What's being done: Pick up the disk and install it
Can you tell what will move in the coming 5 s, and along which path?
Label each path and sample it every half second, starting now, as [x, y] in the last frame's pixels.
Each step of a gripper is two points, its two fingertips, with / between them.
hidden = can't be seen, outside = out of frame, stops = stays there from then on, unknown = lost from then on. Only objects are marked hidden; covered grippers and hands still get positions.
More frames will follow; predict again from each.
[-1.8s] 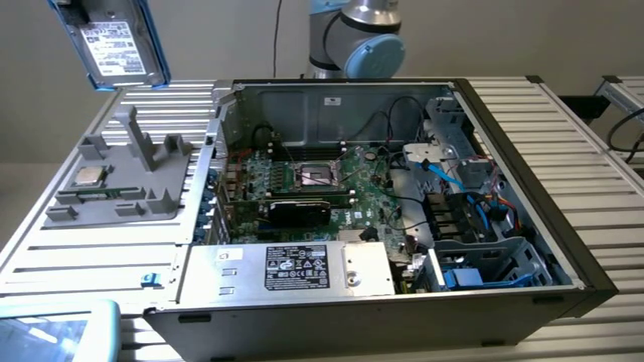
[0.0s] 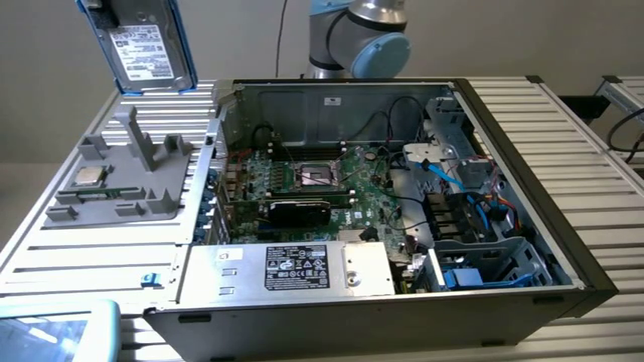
hard disk in blue caddy: [141, 38] [150, 40] [160, 41] [172, 41] [185, 42] [199, 43] [213, 45] [228, 46] [239, 49] [249, 51] [259, 54]
gripper: [118, 21]/[110, 29] [127, 22]/[120, 30] [137, 22]/[130, 30] [148, 21]/[142, 29] [161, 22]/[156, 30] [176, 22]/[171, 31] [190, 23]/[186, 32] [205, 25]/[202, 33] [219, 27]/[217, 35] [224, 31]/[221, 40] [232, 36]/[230, 46]

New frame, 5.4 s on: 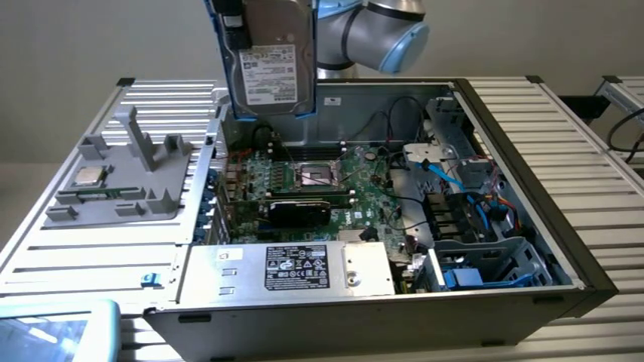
hard disk in blue caddy: [268, 56] [288, 58] [307, 60] [327, 61] [348, 63] [367, 64] [382, 67] [391, 72] [396, 76] [401, 78] [411, 81]
gripper: [244, 39]/[243, 49] [263, 41]/[262, 51] [282, 43]/[283, 53] [302, 44]/[304, 55] [322, 45]/[325, 56] [341, 47]/[345, 57] [351, 50]/[356, 61] [359, 55]/[364, 67] [365, 57]/[371, 69] [368, 59]/[374, 71] [380, 62]/[386, 74]

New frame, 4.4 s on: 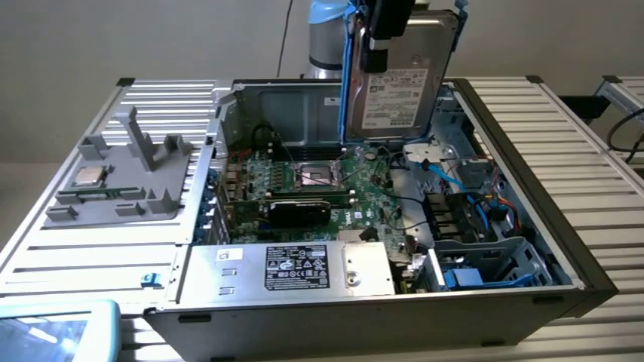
hard disk in blue caddy: [399, 77] [409, 81] [421, 85] [433, 91] [443, 97] [448, 102] [451, 105] [451, 105] [452, 105] [455, 108] [460, 115]
gripper: [367, 59]/[373, 71] [377, 61]/[384, 73] [389, 66]/[397, 79] [402, 72]/[410, 86] [411, 79]/[420, 93] [416, 86]/[426, 101] [416, 86]/[426, 102] [416, 86]/[426, 102] [416, 86]/[426, 102] [419, 88]/[429, 104] [423, 93]/[433, 110]

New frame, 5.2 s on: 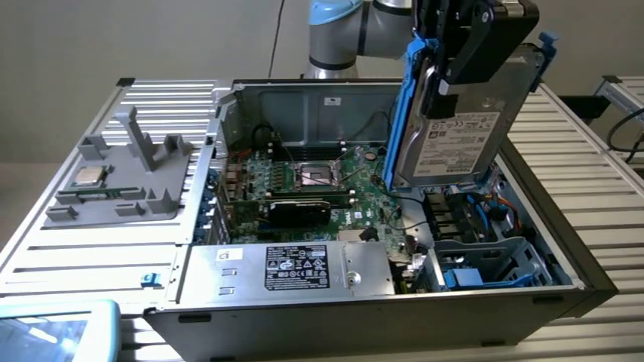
hard disk in blue caddy: [462, 118] [468, 125] [472, 131] [480, 139] [490, 147] [504, 154] [518, 160] [533, 165] [543, 168] [543, 173] [539, 179]
gripper: [424, 96]/[435, 113] [428, 103]/[440, 121] [433, 111]/[445, 130] [439, 118]/[452, 138] [448, 125]/[462, 147] [460, 133]/[476, 155] [477, 137]/[494, 160] [492, 140]/[510, 163] [502, 144]/[521, 168] [504, 150]/[522, 173] [502, 156]/[520, 179]

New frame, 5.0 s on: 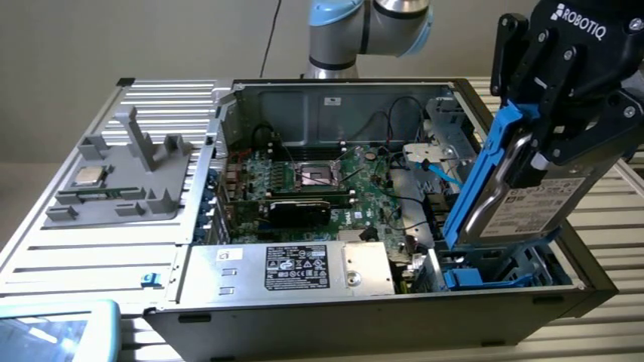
hard disk in blue caddy: [539, 179] [537, 184] [536, 188] [534, 192] [533, 194] [532, 196] [530, 196] [528, 196] stops
gripper: [502, 156]/[520, 179] [501, 161]/[519, 184] [499, 166]/[516, 189] [499, 169]/[516, 193] [498, 173]/[515, 196] [498, 174]/[514, 197] [496, 174]/[511, 197] [494, 174]/[509, 197] stops

